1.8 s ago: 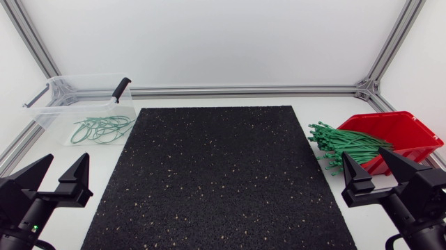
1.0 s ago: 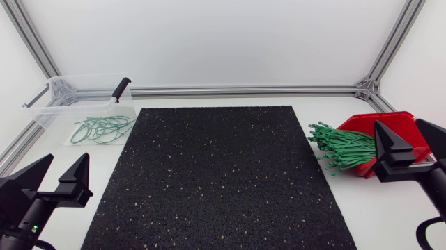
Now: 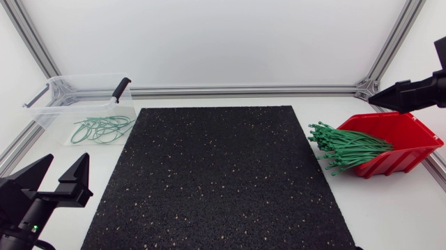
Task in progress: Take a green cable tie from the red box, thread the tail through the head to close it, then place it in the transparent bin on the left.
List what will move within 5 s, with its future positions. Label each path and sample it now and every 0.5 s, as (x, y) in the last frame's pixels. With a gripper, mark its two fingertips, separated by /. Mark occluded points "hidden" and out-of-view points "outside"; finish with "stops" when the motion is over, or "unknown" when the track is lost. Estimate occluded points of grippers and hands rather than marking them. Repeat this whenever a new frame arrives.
robot's right gripper: (365, 101)/(393, 95) (365, 146)/(376, 121) (362, 181)/(358, 157) (353, 178)/(351, 164) (349, 173)/(347, 163) (348, 169)/(348, 167) (356, 162)/(356, 161) (354, 171)/(353, 163) (350, 171)/(349, 163) (348, 171)/(348, 166) (350, 167)/(350, 166)

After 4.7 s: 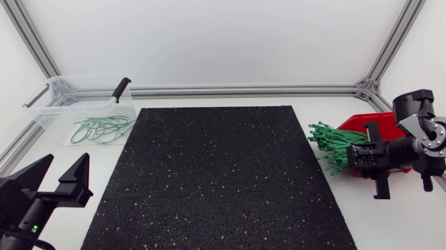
green cable tie: (358, 156) (367, 146) (376, 136) (381, 129) (372, 131) (363, 134) (347, 144) (318, 166) (284, 181) (256, 183) (243, 182)
robot's left gripper: (54, 156)/(92, 155) (54, 156)/(92, 155) (54, 156)/(92, 155) (54, 156)/(92, 155) (54, 156)/(92, 155) (55, 156)/(92, 155) (55, 156)/(93, 155) (57, 156)/(94, 155) (67, 155)/(103, 158) (66, 128)/(101, 130) (136, 127)/(151, 126)
robot's right gripper: (349, 168)/(348, 166) (354, 166)/(354, 166) (356, 163)/(356, 163) (369, 107)/(369, 107) (369, 90)/(369, 90) (349, 111)/(349, 111) (387, 41)/(387, 41) (325, 95)/(325, 95) (271, 124)/(271, 124) (239, 126)/(239, 126) (232, 123)/(232, 123)

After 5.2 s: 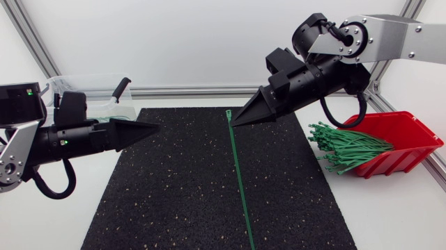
green cable tie: (240, 183) (239, 180) (237, 178) (236, 177) (236, 180) (237, 181) (233, 178) (228, 174) stops
robot's left gripper: (152, 129)/(162, 129) (194, 139)/(196, 149) (222, 142)/(223, 155) (234, 144)/(236, 156) (238, 141)/(240, 149) (238, 139)/(240, 141) (239, 139)/(239, 139) (227, 126)/(227, 126) (226, 125)/(226, 125) (228, 126)/(228, 126) (229, 127)/(229, 127)
robot's right gripper: (228, 125)/(228, 125) (220, 123)/(220, 123) (231, 117)/(231, 117) (231, 118)/(231, 118) (231, 123)/(231, 123) (231, 125)/(231, 125) (232, 124)/(232, 124) (238, 123)/(240, 122) (221, 144)/(224, 140) (220, 143)/(221, 142) (220, 145)/(220, 145)

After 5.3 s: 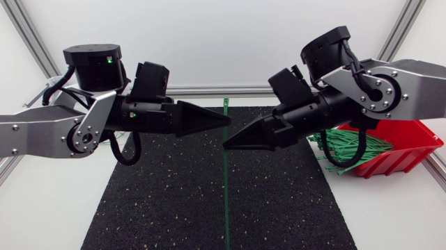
green cable tie: (226, 176) (229, 174) (229, 175) (229, 175) (229, 175) (229, 174) (229, 174) (209, 166) (203, 169) (200, 172) (200, 173)
robot's left gripper: (230, 123)/(232, 124) (228, 114)/(230, 116) (230, 113)/(232, 113) (232, 115)/(233, 115) (234, 115)/(235, 116) (233, 113)/(233, 113) (232, 112)/(232, 112) (206, 96)/(206, 95) (204, 105)/(204, 105) (203, 110)/(203, 110) (201, 110)/(202, 109)
robot's right gripper: (221, 147)/(221, 147) (224, 144)/(224, 144) (224, 145)/(224, 145) (224, 145)/(224, 145) (224, 145)/(224, 145) (225, 145)/(225, 145) (225, 145)/(225, 145) (236, 147)/(241, 143) (240, 181)/(242, 146) (244, 189)/(238, 151) (242, 204)/(235, 167)

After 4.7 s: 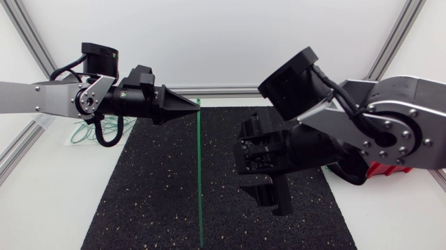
robot's right gripper: (240, 189)/(233, 152) (235, 198)/(228, 162) (229, 200)/(214, 171) (212, 208)/(193, 186) (206, 227)/(187, 205) (201, 234)/(191, 223) (202, 223)/(200, 219) (203, 222)/(200, 217) (202, 220)/(196, 212) (198, 221)/(195, 217) (197, 215)/(196, 215)

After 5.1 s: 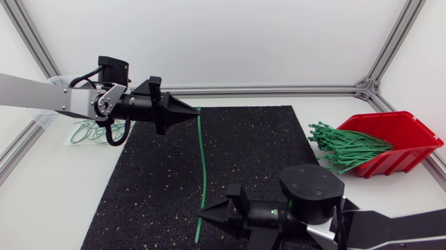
green cable tie: (203, 175) (201, 168) (198, 160) (199, 149) (201, 139) (205, 138) (206, 142) stops
robot's left gripper: (201, 115)/(201, 115) (202, 118)/(202, 117) (208, 118)/(208, 117) (209, 115)/(209, 115) (211, 119)/(211, 119) (206, 119)/(207, 119) (206, 117)/(206, 117) (207, 127)/(207, 127) (208, 129)/(208, 129) (206, 121)/(206, 121) (206, 119)/(206, 119)
robot's right gripper: (197, 213)/(197, 213) (187, 212)/(187, 212) (187, 188)/(187, 188) (180, 161)/(180, 161) (184, 133)/(184, 133) (192, 124)/(192, 124) (194, 127)/(194, 127) (194, 127)/(194, 127) (195, 126)/(195, 126) (192, 127)/(192, 127) (191, 130)/(191, 130)

